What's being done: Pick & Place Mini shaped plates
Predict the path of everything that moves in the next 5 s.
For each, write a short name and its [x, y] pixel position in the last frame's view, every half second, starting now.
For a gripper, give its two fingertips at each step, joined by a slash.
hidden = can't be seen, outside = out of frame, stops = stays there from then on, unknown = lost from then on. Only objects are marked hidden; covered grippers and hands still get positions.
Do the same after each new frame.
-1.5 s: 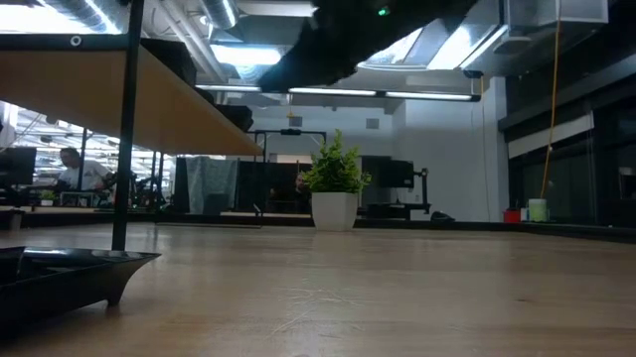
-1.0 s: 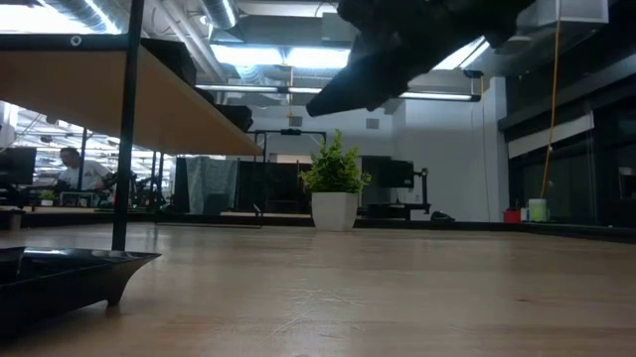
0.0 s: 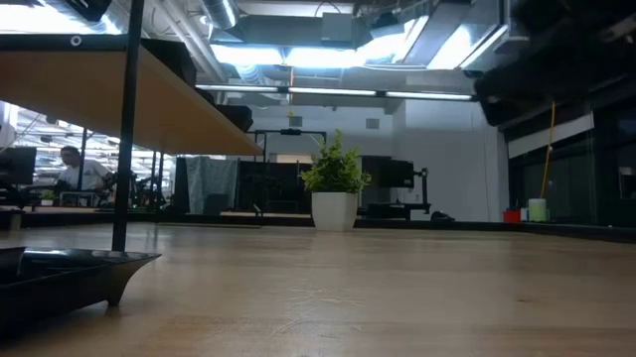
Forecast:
robot's right gripper: [485, 84]/[479, 87] [515, 77]/[514, 77] [506, 94]/[505, 95] [501, 96]/[499, 96] [497, 99]/[496, 99] stops

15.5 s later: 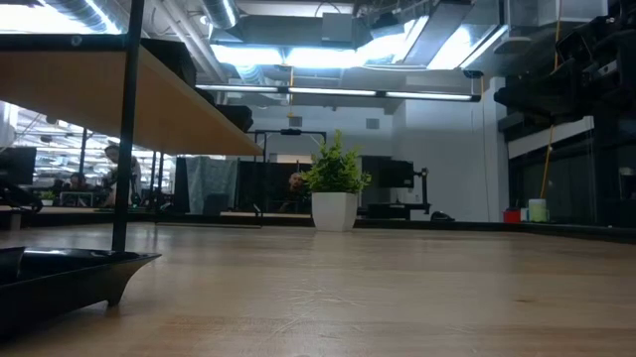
small black square bowl: hidden hidden hidden hidden hidden [301, 38] [302, 54] [308, 80] [310, 109] [304, 142] [299, 154]
robot's left gripper: outside outside outside outside outside outside [293, 18]/[293, 18] [313, 80]/[313, 80] [312, 98]/[312, 98] [308, 140]/[308, 140] [304, 142]/[303, 142]
robot's right gripper: [498, 97]/[495, 100] [498, 97]/[495, 100] [498, 97]/[495, 100] [498, 97]/[495, 100] [518, 57]/[512, 64] [572, 46]/[557, 54] [473, 66]/[461, 70] [383, 57]/[379, 59] [354, 93]/[354, 93] [358, 112]/[357, 112] [344, 136]/[343, 136]

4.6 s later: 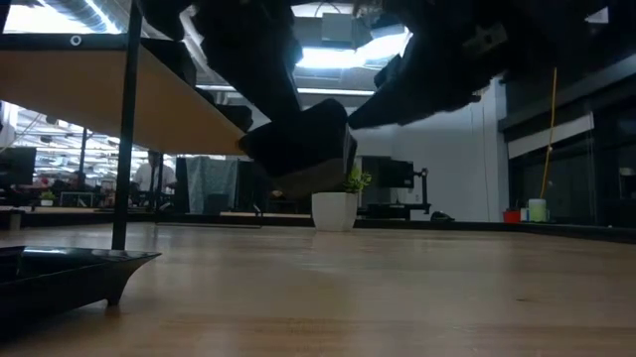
small black square bowl: [301, 151] [299, 155] [296, 163] [294, 178] [292, 193] [290, 220] [289, 231] [289, 231] [289, 232] [289, 231] [298, 232]
robot's left gripper: [305, 141]/[305, 141] [303, 143]/[303, 143] [300, 148]/[300, 148] [286, 192]/[286, 192] [287, 186]/[287, 186] [290, 186]/[284, 185] [288, 187]/[280, 186] [285, 188]/[278, 187] [280, 229]/[271, 230] [275, 225]/[274, 226] [294, 207]/[288, 208]
robot's right gripper: [350, 123]/[349, 123] [341, 122]/[340, 123] [342, 116]/[341, 117] [353, 119]/[352, 120] [359, 163]/[358, 164] [351, 160]/[350, 161] [361, 181]/[360, 182] [371, 199]/[370, 200] stops

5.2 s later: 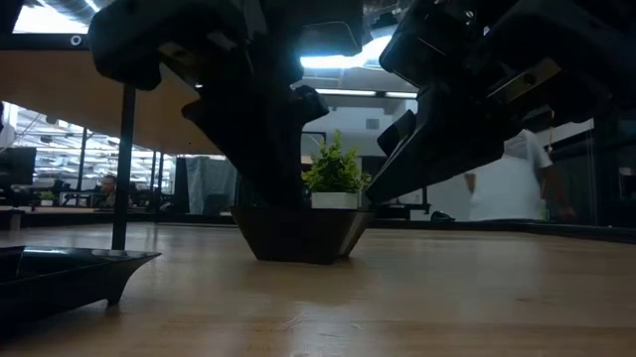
robot's left gripper: [295, 207]/[285, 208] [295, 207]/[287, 208] [291, 225]/[285, 227] [296, 206]/[290, 207] [297, 209]/[292, 210] [295, 218]/[293, 219] [294, 214]/[294, 214] stops
robot's right gripper: [370, 197]/[368, 197] [370, 197]/[368, 197] [370, 197]/[368, 197] [369, 196]/[368, 197] [370, 196]/[368, 197] [370, 197]/[368, 197] [373, 199]/[372, 199] [369, 212]/[368, 212] [371, 219]/[370, 219] [364, 215]/[363, 215] [362, 214]/[361, 214]

